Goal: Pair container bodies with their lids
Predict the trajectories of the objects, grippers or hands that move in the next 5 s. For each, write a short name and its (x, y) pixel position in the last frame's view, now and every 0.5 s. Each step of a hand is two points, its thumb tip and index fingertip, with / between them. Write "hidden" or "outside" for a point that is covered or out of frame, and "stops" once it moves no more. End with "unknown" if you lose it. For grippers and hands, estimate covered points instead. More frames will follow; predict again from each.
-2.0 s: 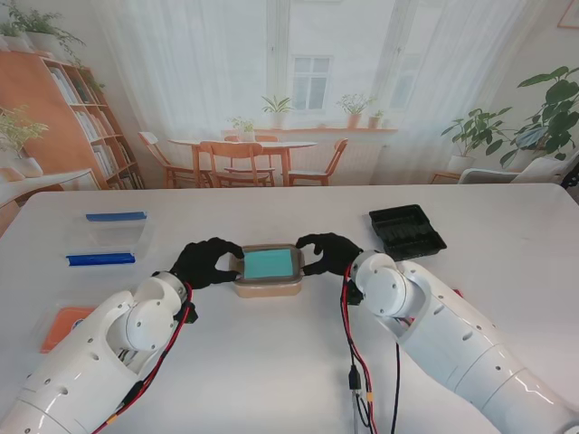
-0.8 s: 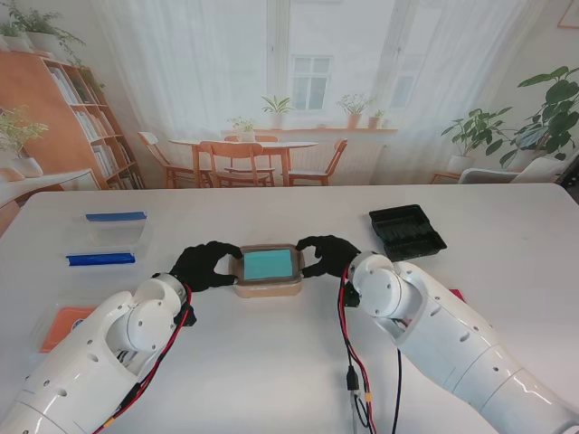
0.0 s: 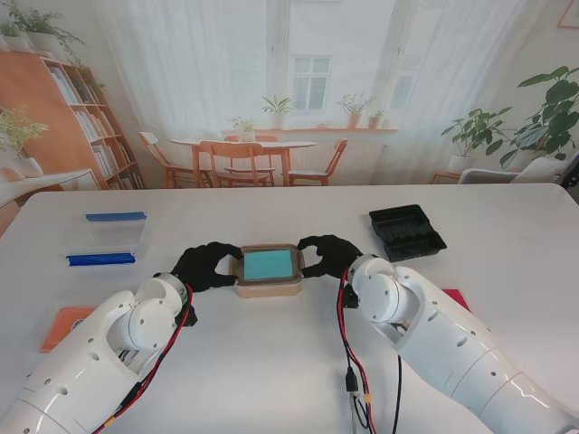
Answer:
brown lid with teal label: (267, 265) (267, 265) (267, 265) (267, 265) (267, 265) (267, 265) (266, 260) (263, 249) (261, 238) (262, 227) (265, 216)
tan container body: (267, 273) (267, 273) (267, 273) (267, 273) (267, 273) (267, 273) (266, 269) (264, 257) (262, 246) (263, 235) (265, 225)
left: (236, 280)/(241, 257) (237, 280)/(242, 256) (237, 280)/(242, 256) (240, 273)/(242, 246) (231, 261)/(229, 242) (221, 257)/(217, 246) (217, 262)/(214, 251) stops
right: (301, 272)/(299, 248) (301, 273)/(299, 247) (301, 275)/(299, 247) (300, 270)/(299, 241) (294, 263)/(296, 244) (271, 272)/(277, 269) (246, 286)/(254, 289) (240, 278)/(248, 281) (234, 270)/(242, 272) (237, 259)/(243, 258) (241, 248)/(246, 242)

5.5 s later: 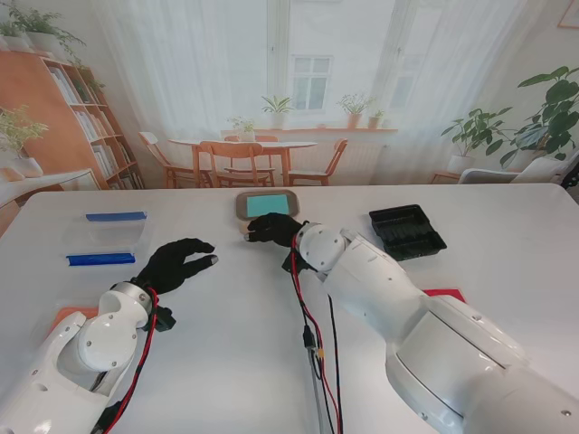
clear lid with red label: (440, 319) (440, 319) (440, 319) (440, 319) (440, 319) (440, 319) (440, 319) (440, 319) (434, 321) (424, 324) (408, 327)
left: (216, 259)/(214, 250) (218, 259)/(216, 249) (223, 260)/(221, 250) (227, 264)/(226, 253) (227, 265)/(226, 254) (231, 267)/(230, 256) (232, 266)/(231, 255) (230, 265)/(228, 254) (229, 265)/(228, 254) (232, 268)/(232, 257) (234, 270)/(234, 259)
right: (245, 237)/(249, 227) (261, 238)/(264, 225) (307, 244)/(312, 227) (397, 268)/(405, 242) (447, 280)/(459, 259) (470, 283)/(486, 269) (458, 289)/(472, 281) (450, 295)/(462, 283) (438, 299)/(452, 285) (425, 305)/(445, 292) (410, 308)/(433, 297)

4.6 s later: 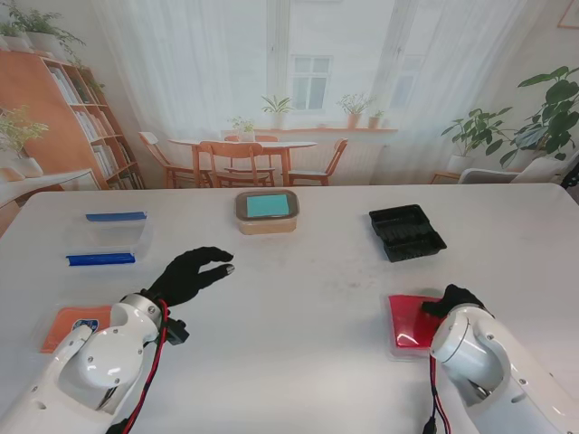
clear lid with red label: (422, 325) (405, 328) (385, 329) (363, 330) (339, 338) (312, 348) (286, 358) (280, 363) stops
left: (233, 269)/(233, 258) (234, 270)/(235, 259) (232, 275)/(233, 264) (232, 282)/(233, 269) (231, 286)/(233, 273) (231, 289)/(233, 276) (231, 293)/(233, 279) (232, 293)/(235, 279) (233, 290)/(235, 277) (232, 275)/(233, 262) (230, 263)/(231, 252)
right: (422, 307)/(444, 294) (407, 308)/(431, 298) (388, 308)/(411, 298) (367, 307)/(390, 298) (344, 312)/(368, 302) (320, 319)/(345, 309) (296, 326)/(321, 316) (305, 328)/(331, 314) (318, 307)/(339, 284) (345, 277)/(346, 245) (375, 265)/(367, 232)

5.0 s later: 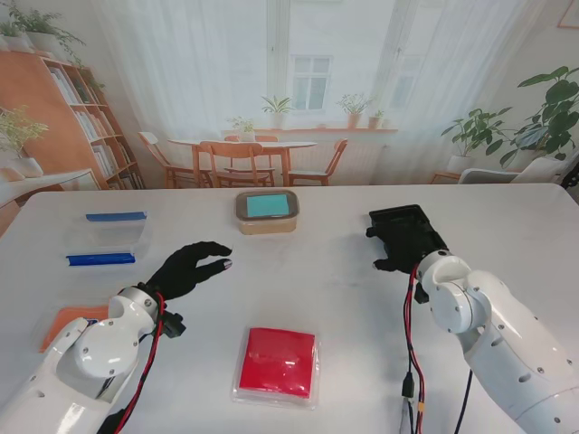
black plastic tray: (407, 232) (407, 232) (406, 232) (405, 232) (399, 231) (395, 233) (386, 241) (362, 248) (337, 254) (313, 259) (292, 261)
left: (230, 263)/(231, 252) (229, 258)/(229, 248) (227, 258)/(227, 248) (225, 257)/(225, 247) (224, 257)/(223, 247) (223, 258)/(221, 247) (220, 261)/(219, 250) (216, 265)/(217, 252) (215, 268)/(216, 254) (214, 271)/(216, 256) (211, 272)/(213, 258)
right: (375, 265)/(367, 232) (394, 266)/(385, 235) (401, 262)/(394, 233) (403, 259)/(398, 231) (403, 255)/(398, 230) (392, 256)/(389, 231) (376, 267)/(373, 238) (355, 274)/(350, 245) (332, 280)/(326, 251) (309, 285)/(303, 256) (287, 288)/(281, 259)

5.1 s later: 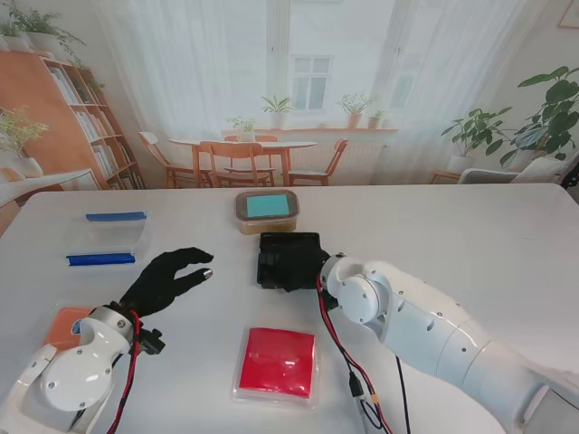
black plastic tray: (289, 260) (284, 269) stops
left: (211, 272)/(213, 258) (211, 275)/(213, 260) (212, 277)/(213, 262) (212, 286)/(212, 277) (216, 300)/(213, 306) (223, 318)/(217, 346) (232, 327)/(221, 354) (240, 331)/(226, 359) (242, 330)/(228, 358) (245, 329)/(232, 357) (247, 328)/(233, 357)
right: (284, 288)/(279, 259) (278, 298)/(274, 267) (272, 303)/(270, 271) (293, 299)/(298, 273) (316, 314)/(328, 302) (336, 342)/(356, 351) (328, 343)/(349, 357) (319, 342)/(341, 361) (308, 344)/(331, 366) (304, 349)/(327, 371) (295, 346)/(317, 370)

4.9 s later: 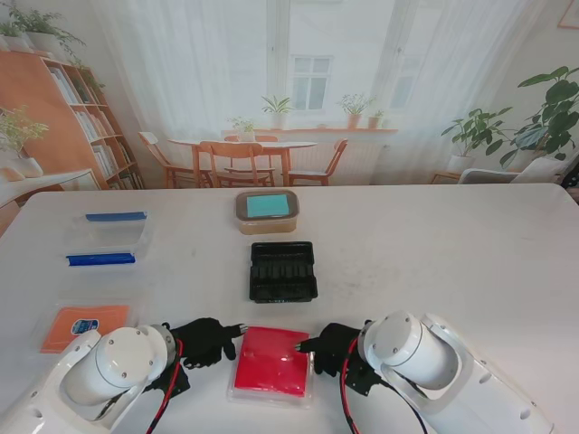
clear lid with red label: (272, 364) (269, 363) (266, 365) (262, 366) (260, 367) (258, 369) (257, 368) (258, 359) (258, 350) (260, 341) (264, 324)
left: (246, 328)/(233, 357) (249, 329)/(234, 358) (249, 330)/(234, 358) (246, 331)/(230, 359) (244, 332)/(229, 360) (244, 332)/(229, 359) (243, 330)/(230, 356) (244, 323)/(230, 349) (245, 316)/(230, 342) (245, 308)/(232, 334) (250, 293)/(235, 318)
right: (296, 347)/(318, 371) (293, 344)/(314, 368) (289, 343)/(309, 369) (285, 345)/(305, 372) (281, 344)/(301, 372) (278, 340)/(296, 368) (278, 337)/(295, 365) (277, 329)/(295, 357) (277, 321)/(295, 349) (277, 312)/(295, 340) (280, 294)/(299, 321)

